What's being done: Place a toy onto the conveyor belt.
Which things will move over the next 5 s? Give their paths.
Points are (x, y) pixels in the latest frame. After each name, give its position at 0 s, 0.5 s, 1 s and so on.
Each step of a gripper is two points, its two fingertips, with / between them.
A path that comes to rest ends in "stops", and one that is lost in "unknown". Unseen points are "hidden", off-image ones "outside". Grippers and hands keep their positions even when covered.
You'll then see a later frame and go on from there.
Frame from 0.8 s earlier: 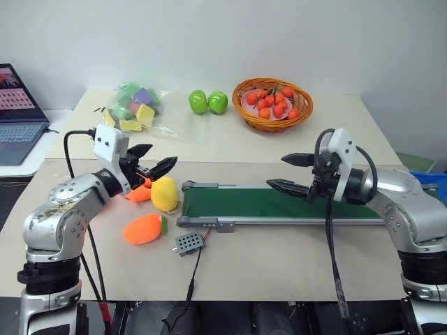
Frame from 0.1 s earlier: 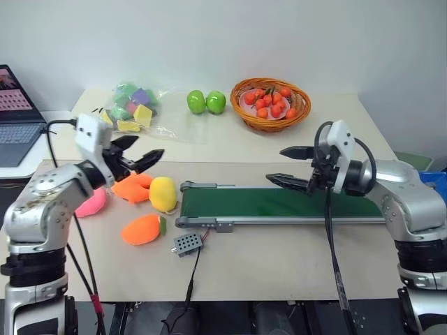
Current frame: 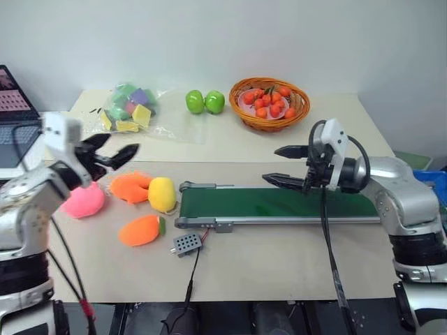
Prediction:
pink plush toy: (86, 197) (86, 197) (88, 196) (90, 195) (91, 189) (76, 165) (135, 151) (205, 157) (213, 181) (221, 197) (250, 201)
left gripper: (110, 134)/(139, 144) (69, 190)/(79, 209) (59, 206)/(63, 227) (71, 194)/(77, 216) (79, 187)/(82, 196) (65, 165)/(67, 172) (127, 151)/(127, 157) (201, 156)/(198, 163) (210, 178)/(205, 188) (212, 189)/(206, 206) (200, 176)/(200, 206)
right gripper: (275, 152)/(262, 176) (258, 154)/(251, 181) (254, 150)/(250, 180) (260, 144)/(255, 175) (265, 139)/(259, 171) (266, 138)/(259, 169) (267, 141)/(259, 171) (271, 144)/(262, 172) (279, 142)/(267, 171) (283, 143)/(271, 171) (286, 143)/(273, 171)

